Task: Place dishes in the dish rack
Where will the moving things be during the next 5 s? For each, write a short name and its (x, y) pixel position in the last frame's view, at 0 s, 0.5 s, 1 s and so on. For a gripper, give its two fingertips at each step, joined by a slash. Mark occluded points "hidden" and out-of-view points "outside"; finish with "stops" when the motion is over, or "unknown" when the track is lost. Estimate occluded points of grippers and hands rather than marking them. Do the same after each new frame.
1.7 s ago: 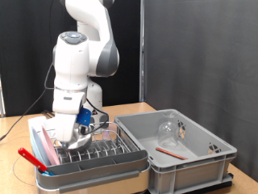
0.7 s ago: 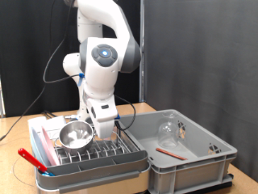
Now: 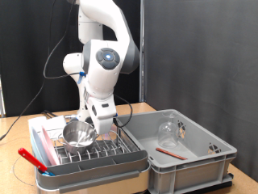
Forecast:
gripper: (97, 138)/(90, 122) (89, 136)/(84, 121) (83, 137)/(80, 123) (82, 139)/(80, 125) (83, 140)/(80, 125) (81, 140)/(79, 126) (79, 140)/(78, 129) (76, 138)/(76, 133) (75, 135)/(75, 132) (74, 134)/(74, 131) (73, 148)/(73, 136)

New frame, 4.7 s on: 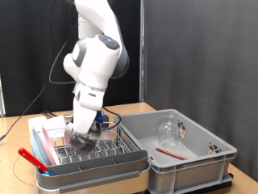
gripper: (74, 135)/(74, 132) (72, 157)/(73, 139) (99, 158)/(92, 139) (105, 148)/(95, 131) (104, 137)/(93, 121) (96, 134)/(87, 118) (89, 135)/(83, 120) (82, 136)/(78, 121) (79, 137)/(77, 125) (79, 133)/(78, 129) (80, 131)/(80, 129)

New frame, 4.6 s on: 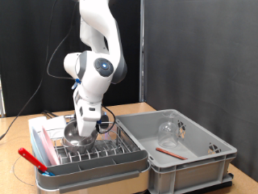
small steel pot: (80, 137) (81, 133) (82, 131) (82, 131) (80, 131) (79, 133) (79, 135) stops
gripper: (79, 133)/(79, 130) (81, 131)/(80, 128) (82, 129)/(82, 126) (83, 127)/(82, 124) (80, 127)/(80, 124) (79, 129)/(79, 126) (79, 132)/(79, 129) (79, 135)/(79, 130) (80, 140)/(78, 127) (78, 142)/(77, 130) (76, 143)/(76, 134)

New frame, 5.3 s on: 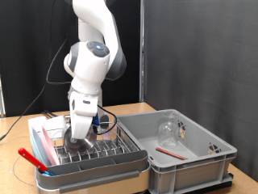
gripper: (75, 144)/(76, 134) (77, 146)/(76, 129) (86, 143)/(80, 127) (86, 148)/(81, 132) (85, 143)/(83, 137) (81, 148)/(80, 135) (84, 147)/(79, 131) (88, 143)/(79, 127) (88, 142)/(81, 128) (88, 137)/(85, 132) (89, 136)/(87, 132)

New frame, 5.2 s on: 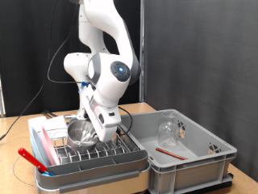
small steel pot: (83, 136) (82, 136) (81, 136) (81, 136) (86, 135) (89, 131) (90, 121) (89, 122) (89, 129) (88, 132) (88, 132)
gripper: (89, 135)/(87, 131) (90, 139)/(82, 124) (87, 140)/(80, 124) (87, 138)/(81, 124) (88, 135)/(85, 128) (89, 130)/(87, 127) (89, 120)/(88, 117) (89, 120)/(88, 117) (88, 126)/(88, 123) (88, 128)/(87, 124) (87, 129)/(86, 126)

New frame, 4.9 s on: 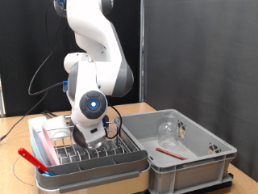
small steel pot: (88, 132) (86, 133) (81, 133) (76, 134) (71, 135) (69, 145) (70, 151) stops
gripper: (87, 129)/(87, 125) (84, 132)/(84, 129) (75, 138)/(75, 135) (64, 142)/(63, 139) (54, 145)/(54, 140) (49, 151)/(51, 136) (55, 153)/(57, 134) (64, 153)/(64, 134) (85, 146)/(79, 129) (102, 139)/(88, 126) (122, 132)/(98, 123)

